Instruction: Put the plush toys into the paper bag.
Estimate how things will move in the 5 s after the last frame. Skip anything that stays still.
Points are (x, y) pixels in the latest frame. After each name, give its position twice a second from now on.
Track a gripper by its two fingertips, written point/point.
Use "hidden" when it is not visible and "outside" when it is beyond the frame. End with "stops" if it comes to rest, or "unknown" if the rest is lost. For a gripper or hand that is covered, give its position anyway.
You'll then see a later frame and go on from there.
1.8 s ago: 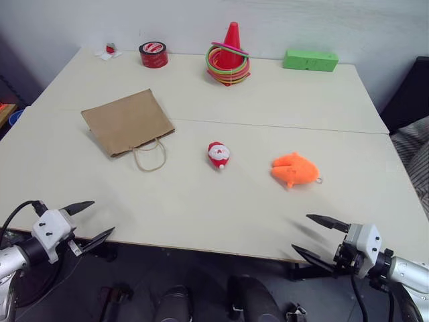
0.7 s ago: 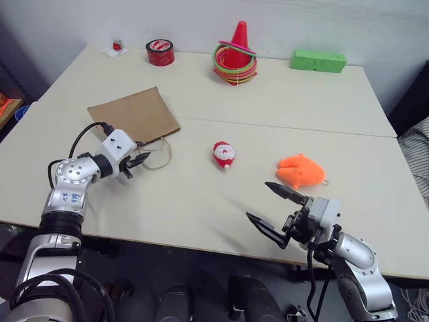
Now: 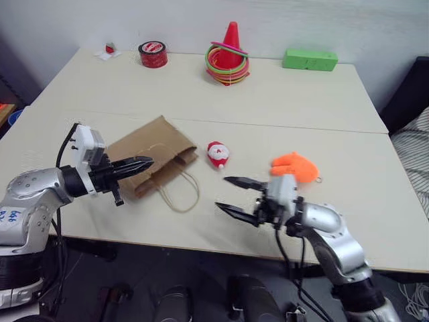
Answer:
brown paper bag: (150, 158) (164, 171) (160, 177) (156, 184) (157, 178) (162, 176) (162, 176) (158, 176) (154, 181) (151, 188) (148, 190)
orange plush toy: (295, 169) (294, 169) (292, 169) (291, 168) (293, 168) (296, 170) (282, 171) (233, 172) (184, 180) (174, 188) (169, 190)
left gripper: (152, 159)/(153, 162) (172, 162)/(173, 164) (163, 155)/(164, 157) (153, 148)/(155, 150) (160, 148)/(161, 150) (163, 149)/(163, 152) (164, 149)/(165, 152) (167, 147)/(167, 150) (169, 143)/(170, 145) (169, 146)/(169, 149) (158, 153)/(159, 155)
right gripper: (224, 178)/(215, 203) (170, 180)/(169, 182) (168, 189)/(167, 192) (166, 198)/(165, 201) (261, 188)/(247, 204) (312, 170)/(294, 193) (272, 159)/(265, 171) (220, 165)/(219, 168) (171, 173)/(170, 179) (164, 180)/(164, 196) (176, 172)/(174, 192)

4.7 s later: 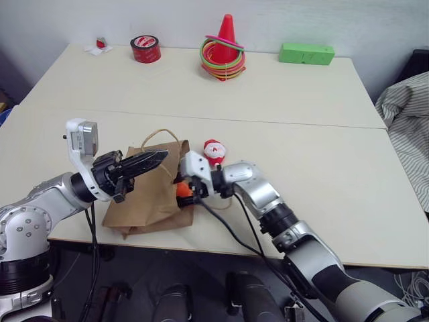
brown paper bag: (150, 190) (146, 190) (141, 190) (136, 189) (135, 188) (129, 191) (125, 198) (122, 204) (125, 202) (119, 203) (157, 181)
orange plush toy: (174, 189) (165, 191) (156, 192) (148, 193) (148, 192) (145, 194) (143, 199) (140, 204) (143, 202) (137, 205) (160, 187)
Santa plush toy: (214, 152) (214, 151) (213, 151) (213, 152) (204, 162) (163, 171) (159, 179) (155, 187) (156, 185) (154, 190) (178, 166)
left gripper: (168, 151)/(168, 154) (152, 154)/(153, 156) (137, 157)/(138, 159) (125, 158)/(126, 160) (125, 155)/(126, 157) (137, 156)/(137, 159) (136, 157)/(136, 160) (135, 158)/(135, 161) (135, 156)/(135, 158) (135, 158)/(136, 160) (131, 137)/(133, 140)
right gripper: (168, 181)/(168, 203) (182, 167)/(179, 186) (196, 152)/(190, 169) (204, 148)/(200, 160) (193, 159)/(192, 169) (156, 168)/(154, 178) (168, 168)/(164, 185) (180, 169)/(175, 192) (201, 182)/(194, 201) (189, 205)/(188, 207) (223, 163)/(223, 165)

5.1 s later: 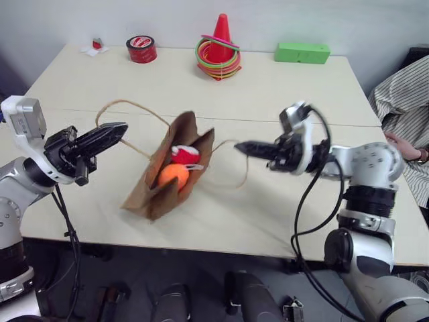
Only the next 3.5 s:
brown paper bag: (172, 168) (181, 160) (191, 152) (198, 146) (204, 146) (210, 154) (216, 189) (212, 182)
orange plush toy: (172, 178) (181, 170) (191, 162) (198, 156) hidden hidden hidden hidden
Santa plush toy: (184, 156) (193, 149) (202, 142) (209, 137) hidden hidden hidden hidden
left gripper: (127, 124)/(128, 126) (131, 138)/(137, 148) (135, 152)/(146, 171) (156, 162)/(174, 184) (174, 155)/(185, 167) (189, 156)/(194, 160) (186, 177)/(190, 185) (168, 161)/(171, 185)
right gripper: (235, 145)/(235, 147) (235, 155)/(233, 159) (234, 165)/(232, 172) (217, 180)/(216, 182) (204, 183)/(204, 185) (213, 186)/(212, 188) (291, 188)/(289, 192) (309, 184)/(301, 204)

